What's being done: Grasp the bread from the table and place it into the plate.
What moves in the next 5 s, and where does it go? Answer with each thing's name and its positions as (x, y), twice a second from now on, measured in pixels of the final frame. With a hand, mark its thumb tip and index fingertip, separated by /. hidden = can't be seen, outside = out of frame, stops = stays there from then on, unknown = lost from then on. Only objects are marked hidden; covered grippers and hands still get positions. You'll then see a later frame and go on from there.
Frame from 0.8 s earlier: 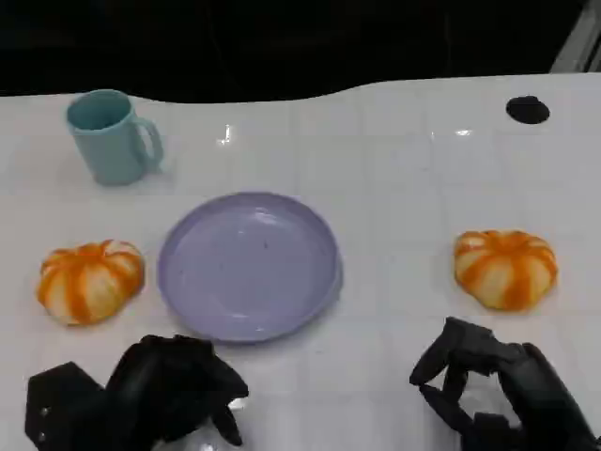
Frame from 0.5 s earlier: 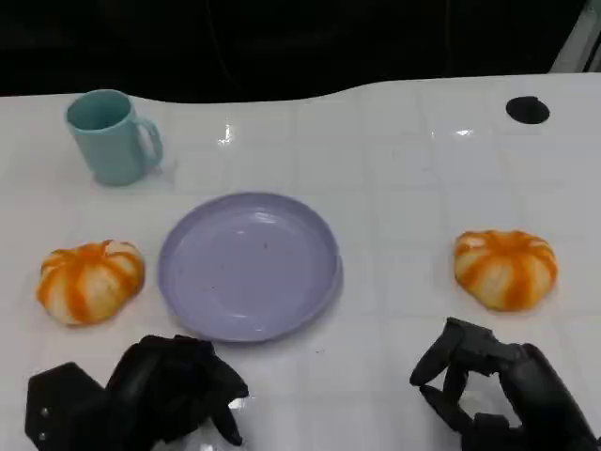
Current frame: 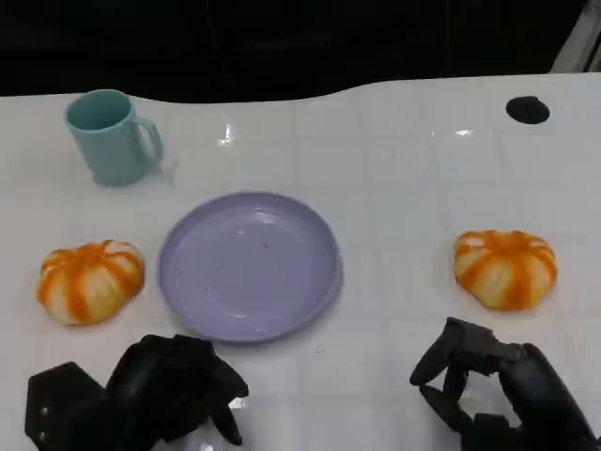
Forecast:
orange-striped bread roll: (505, 269) (505, 269) (505, 269) (505, 269) (505, 269) (505, 269) (505, 269) (500, 269) (492, 269) (470, 256) (382, 234)
left black robot hand: (239, 443)/(246, 393) (239, 442)/(247, 391) (241, 443)/(248, 393) (241, 445)/(250, 395) (239, 446)/(247, 395) (239, 448)/(248, 397) (240, 449)/(249, 400) (240, 449)/(249, 401) (241, 449)/(250, 401) (242, 449)/(252, 401) (245, 449)/(255, 401)
right black robot hand: (421, 386)/(411, 381) (425, 374)/(409, 365) (445, 354)/(431, 298) (464, 336)/(453, 243) (490, 314)/(477, 216) (493, 317)/(480, 225) (496, 319)/(483, 233) (492, 315)/(477, 245) (482, 307)/(466, 256) (462, 297)/(444, 246) (383, 281)/(359, 230)

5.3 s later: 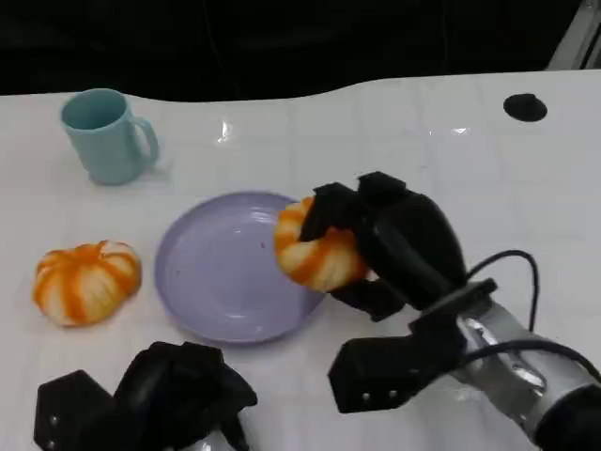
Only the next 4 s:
orange-striped bread roll: (323, 243) (285, 254) (264, 268) (247, 280) stops
right black robot hand: (329, 290)/(300, 239) (290, 299)/(263, 248) (269, 293)/(237, 222) (256, 292)/(221, 205) (278, 314)/(243, 222) (341, 334)/(317, 289) (399, 354)/(384, 351) (428, 377)/(415, 374) (435, 386)/(424, 381)

